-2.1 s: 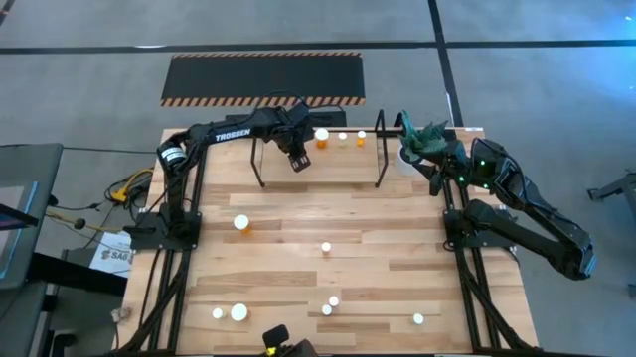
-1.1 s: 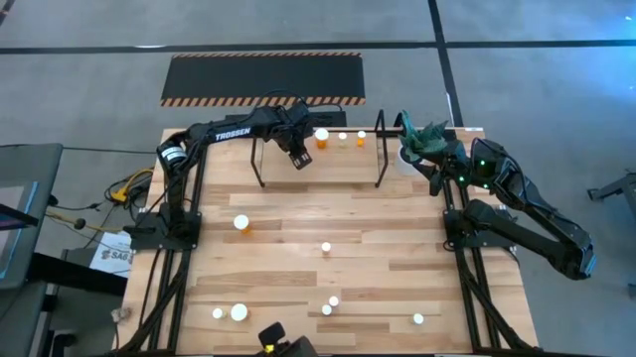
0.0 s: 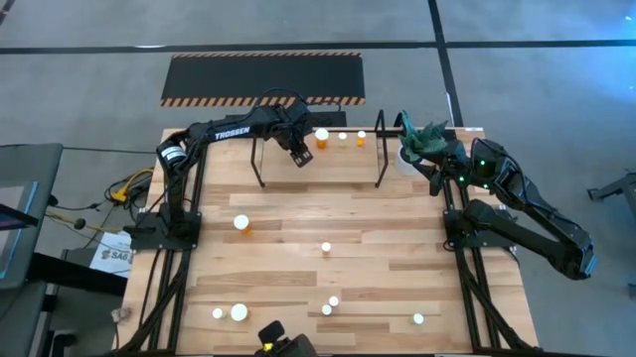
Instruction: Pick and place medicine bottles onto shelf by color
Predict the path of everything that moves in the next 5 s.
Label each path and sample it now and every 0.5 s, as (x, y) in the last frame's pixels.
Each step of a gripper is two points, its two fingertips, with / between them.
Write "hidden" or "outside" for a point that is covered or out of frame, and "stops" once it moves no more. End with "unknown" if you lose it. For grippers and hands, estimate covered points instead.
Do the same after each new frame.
robot's left gripper: (297, 145)/(302, 152) (300, 136)/(305, 144) (290, 141)/(295, 150) (256, 187)/(264, 195) (236, 209)/(247, 215) (238, 216)/(250, 220) (236, 214)/(249, 217) (238, 220)/(251, 223) (247, 224)/(257, 227) (266, 204)/(275, 210) (285, 182)/(292, 190)

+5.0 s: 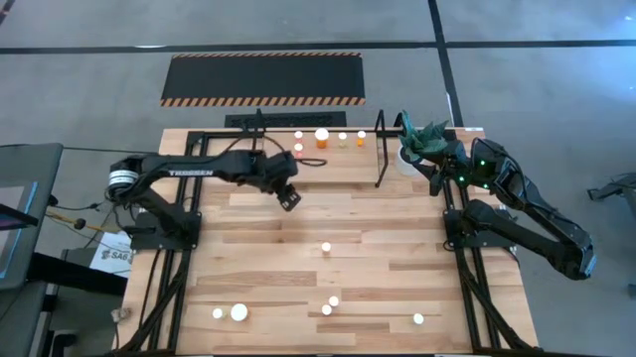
robot's left gripper: (285, 182)/(292, 190) (306, 168)/(311, 178) (320, 157)/(322, 168) (322, 151)/(321, 162) (326, 153)/(324, 164) (325, 152)/(322, 163) (321, 152)/(320, 163) (317, 150)/(319, 160) (317, 153)/(321, 162) stops

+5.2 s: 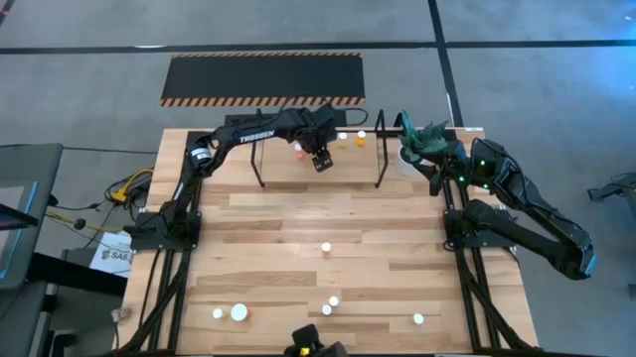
robot's left gripper: (319, 146)/(325, 157) (319, 138)/(325, 150) (309, 137)/(313, 150) (309, 146)/(312, 159) (315, 142)/(319, 154) (309, 145)/(312, 157) (314, 144)/(317, 157) (317, 143)/(320, 154) stops

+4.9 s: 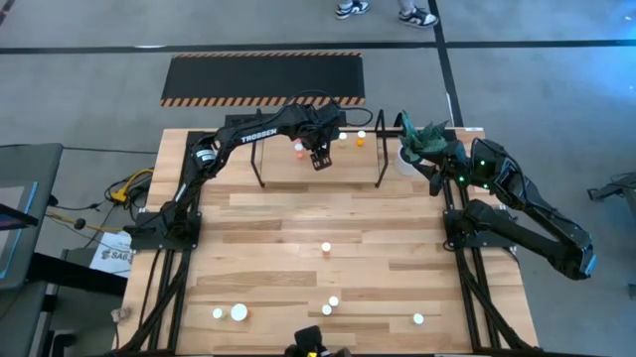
robot's left gripper: (318, 143)/(322, 154) (318, 143)/(322, 154) (318, 141)/(324, 153) (313, 135)/(319, 149) (298, 151)/(303, 165) (272, 214)/(281, 226) (303, 245)/(316, 253) (313, 274)/(325, 283) (280, 292)/(295, 296) (227, 306)/(246, 309) (205, 310)/(224, 313)

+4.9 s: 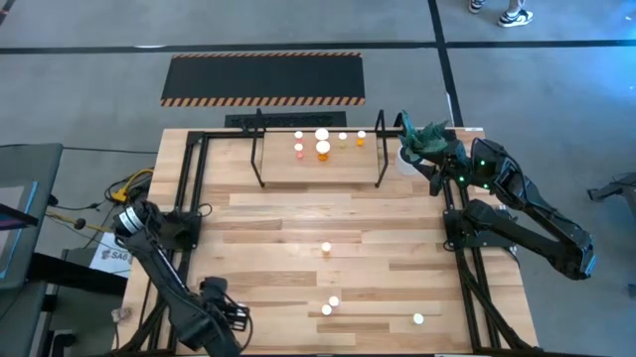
robot's left gripper: (207, 309)/(226, 312) (209, 312)/(227, 315) (213, 311)/(227, 315) (216, 313)/(224, 315) (214, 300)/(222, 302) (242, 230)/(249, 233) (312, 185)/(317, 188) (330, 185)/(334, 190) (326, 192)/(329, 198) (323, 199)/(326, 205) (324, 204)/(327, 210)

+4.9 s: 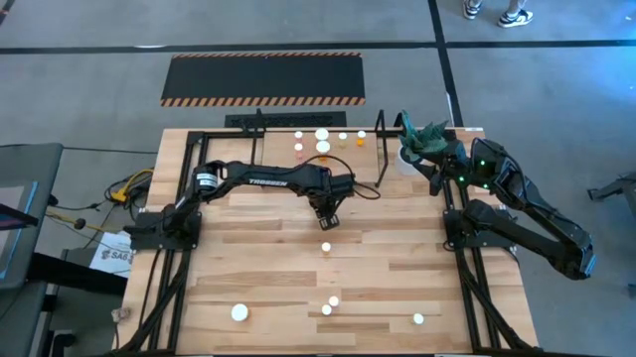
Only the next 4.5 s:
robot's left gripper: (324, 204)/(327, 210) (325, 204)/(328, 212) (332, 202)/(336, 210) (327, 185)/(334, 196) (272, 155)/(281, 164) (235, 168)/(245, 174) (260, 192)/(266, 198) (259, 189)/(265, 196) (247, 189)/(251, 197) (238, 187)/(242, 196)
robot's right gripper: (411, 164)/(418, 155) (411, 164)/(418, 155) (411, 164)/(418, 155) (411, 164)/(418, 155) (411, 164)/(418, 155) (413, 160)/(420, 151) (411, 149)/(415, 146) (386, 179)/(381, 171) (366, 189)/(360, 185) (338, 218)/(336, 214)

